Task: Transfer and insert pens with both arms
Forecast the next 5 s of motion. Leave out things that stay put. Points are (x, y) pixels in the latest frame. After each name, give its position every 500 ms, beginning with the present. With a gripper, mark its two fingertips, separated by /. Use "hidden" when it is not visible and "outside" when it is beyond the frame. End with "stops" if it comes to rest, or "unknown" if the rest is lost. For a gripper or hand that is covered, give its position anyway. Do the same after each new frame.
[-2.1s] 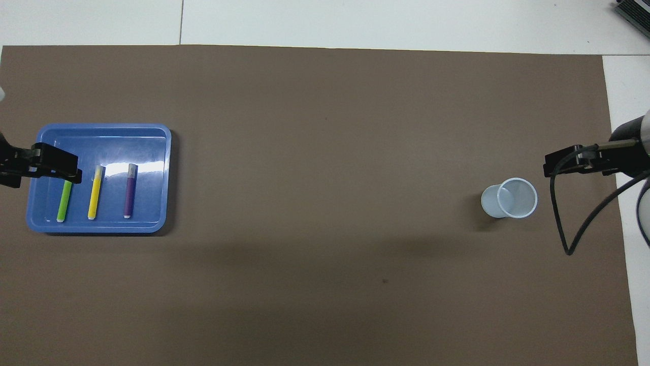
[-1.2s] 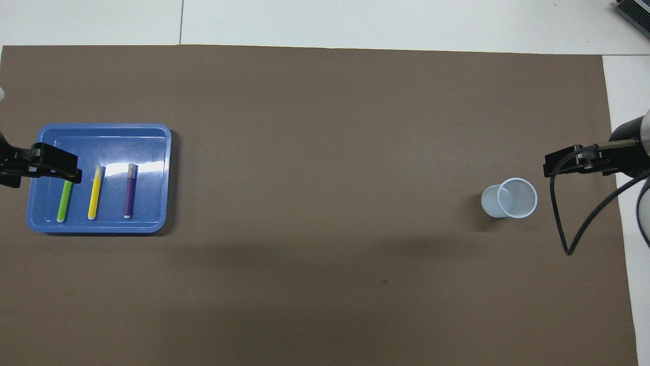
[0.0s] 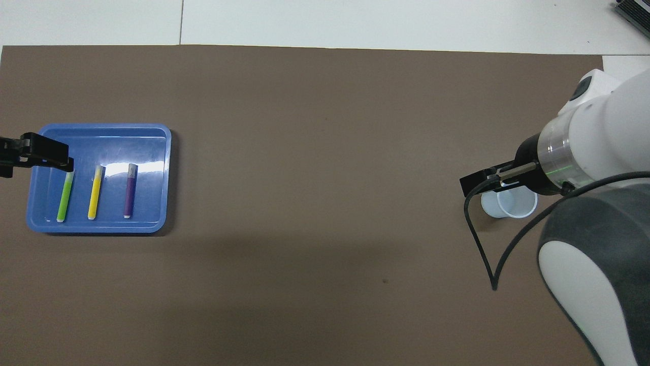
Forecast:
purple pen: (130, 190) (130, 190) (130, 190) (130, 190) (130, 190) (130, 190) (131, 190) (132, 190) (124, 183) (121, 151) (147, 134)
robot's left gripper: (67, 165)/(9, 171) (87, 166)/(36, 173) (113, 175)/(70, 184) (123, 177)/(83, 186) (136, 173)/(99, 181) (142, 181)/(109, 188) (142, 186)/(116, 191) (135, 187)/(128, 188) (126, 178)/(119, 180) (120, 140)/(114, 144) (145, 123)/(142, 131)
robot's right gripper: (520, 175)/(468, 188) (510, 170)/(459, 182) (465, 183)/(421, 185) (419, 189)/(380, 177) (388, 187)/(351, 170) (377, 189)/(341, 170) (370, 192)/(335, 169) (362, 191)/(327, 167) (354, 193)/(320, 167) stops

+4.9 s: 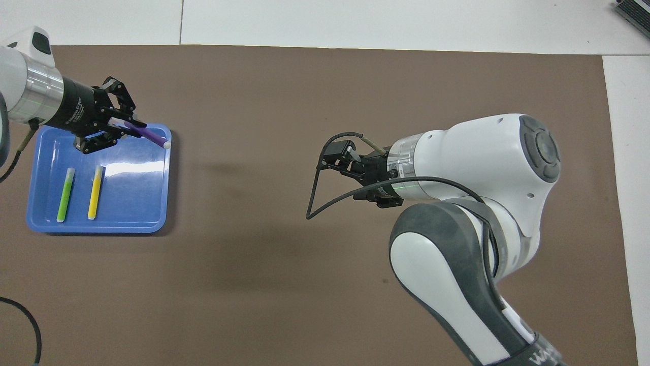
purple pen: (143, 133) (172, 139) (202, 161) (206, 174) (208, 177) (208, 177) (208, 178) (215, 180) (225, 183) (235, 187) (316, 198)
robot's left gripper: (141, 125)/(137, 132) (169, 129)/(167, 138) (199, 157)/(198, 167) (210, 170)/(208, 179) (209, 172)/(208, 181) (209, 172)/(208, 182) (209, 172)/(207, 182) (209, 171)/(207, 180) (209, 158)/(205, 196) (191, 155)/(178, 206) (112, 192)/(85, 232)
robot's right gripper: (354, 194)/(320, 166) (343, 186)/(315, 152) (312, 184)/(288, 144) (242, 212)/(210, 174) (243, 199)/(216, 165) (234, 191)/(215, 168) (229, 185)/(219, 173) (227, 179)/(222, 172) (231, 174)/(225, 167) (247, 186)/(240, 181) (319, 196)/(310, 196)

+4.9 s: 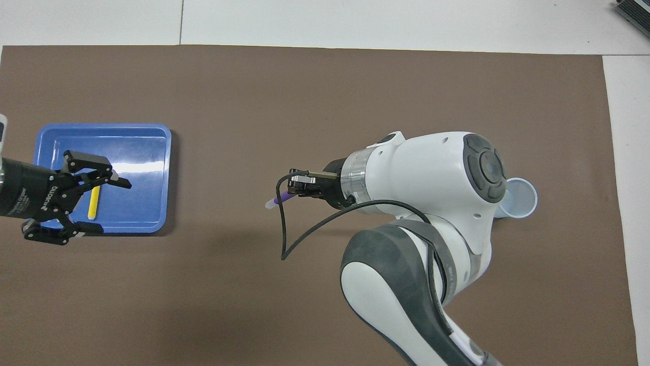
purple pen: (285, 196) (380, 201) hidden hidden (527, 192) (514, 200) (508, 203) hidden hidden hidden hidden
robot's left gripper: (130, 184)/(105, 226) (76, 216)/(38, 243) (38, 215)/outside (47, 202)/(3, 211) (69, 187)/(29, 194) (90, 179)/(52, 183) (104, 176)/(70, 178) (110, 178)/(80, 178) (107, 180)/(81, 181) (95, 180)/(89, 180) (97, 186)/(91, 186)
robot's right gripper: (297, 190)/(289, 188) (401, 194)/(394, 197) (503, 185)/(497, 192) (538, 170)/(533, 178) (529, 181)/(523, 187) (543, 173)/(522, 193) (513, 174)/(480, 197) (470, 187)/(433, 196) (446, 195)/(407, 194) (439, 196)/(401, 196) (439, 196)/(400, 196)

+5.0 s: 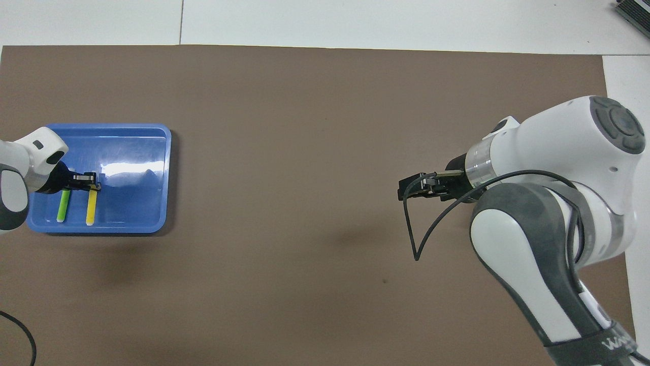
yellow pen: (92, 198) (93, 185) (121, 172) (161, 168) (203, 188) (214, 196) (217, 198) stops
robot's left gripper: (97, 186)/(91, 186) (94, 170)/(87, 173) (114, 158)/(110, 165) (157, 161)/(155, 170) (197, 183)/(196, 192) (211, 192)/(210, 201) (210, 193)/(209, 202) (210, 193)/(209, 203) (209, 193)/(208, 203) (209, 195)/(208, 204) (206, 184)/(203, 211)
robot's right gripper: (439, 196)/(400, 196) (439, 196)/(400, 196) (422, 194)/(385, 185) (366, 192)/(331, 173) (317, 203)/(283, 174) (254, 228)/(216, 198) (249, 210)/(220, 184) (236, 212)/(213, 193) (232, 208)/(217, 196) (228, 204)/(221, 198) (230, 202)/(223, 196)

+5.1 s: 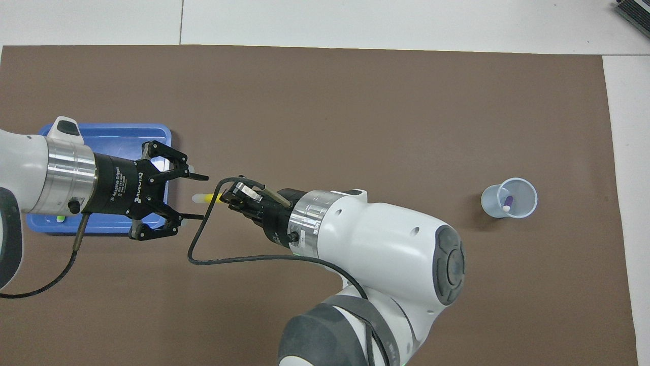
yellow pen: (219, 198) (274, 202) (379, 204) (454, 209) hidden (523, 179) (512, 193) (507, 199) hidden hidden hidden
robot's left gripper: (203, 180)/(199, 213) (169, 165)/(159, 217) (120, 188)/(92, 230) (56, 206)/(15, 230) (32, 201)/outside (47, 185)/(5, 188) (64, 178)/(26, 181) (76, 178)/(40, 180) (82, 178)/(49, 180) (77, 178)/(57, 179) (73, 177)/(66, 178)
robot's right gripper: (231, 202)/(224, 196) (286, 200)/(278, 196) (388, 202)/(380, 202) (476, 198)/(470, 203) (523, 176)/(519, 183) (523, 176)/(520, 183) (533, 170)/(518, 198) (506, 168)/(482, 200) (470, 178)/(440, 202) (446, 190)/(411, 202) (415, 206)/(378, 202)

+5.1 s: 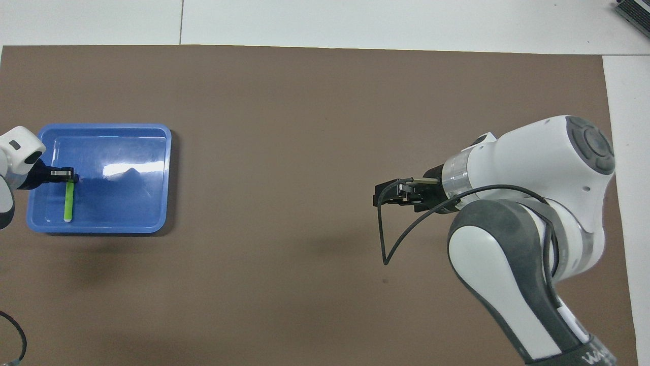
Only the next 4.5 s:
green pen: (69, 195) (69, 197) (68, 192) (78, 188) (104, 173) (147, 177) (176, 196) (195, 209) (202, 218) (203, 222)
robot's left gripper: (72, 177)/(66, 178) (72, 180)/(66, 180) (68, 173)/(62, 175) (77, 170)/(71, 175) (101, 159)/(97, 166) (138, 167)/(135, 176) (163, 188)/(161, 198) (186, 203)/(186, 212) (191, 211)/(190, 221) (191, 214)/(190, 224)
robot's right gripper: (413, 207)/(375, 202) (389, 210)/(352, 193) (378, 210)/(344, 187) (377, 210)/(343, 187) (377, 210)/(343, 187) (366, 208)/(333, 183) (319, 209)/(285, 176) (256, 235)/(216, 204) (229, 239)/(189, 210) (218, 229)/(199, 214)

